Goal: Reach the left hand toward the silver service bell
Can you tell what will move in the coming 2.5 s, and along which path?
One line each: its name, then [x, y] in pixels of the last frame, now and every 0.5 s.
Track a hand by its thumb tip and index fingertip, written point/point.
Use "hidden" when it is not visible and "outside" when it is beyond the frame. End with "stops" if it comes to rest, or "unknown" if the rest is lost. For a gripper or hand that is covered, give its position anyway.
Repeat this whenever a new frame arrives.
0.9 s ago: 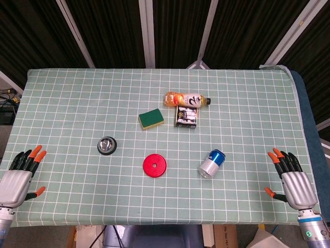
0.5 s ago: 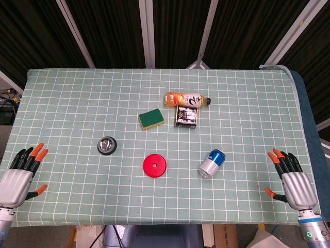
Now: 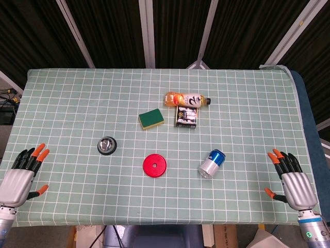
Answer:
left robot hand: [47, 186]/[48, 150] [65, 167]/[75, 141] [87, 158]/[99, 137] [97, 157]/[108, 138] [96, 159]/[107, 139] [98, 155]/[108, 131]

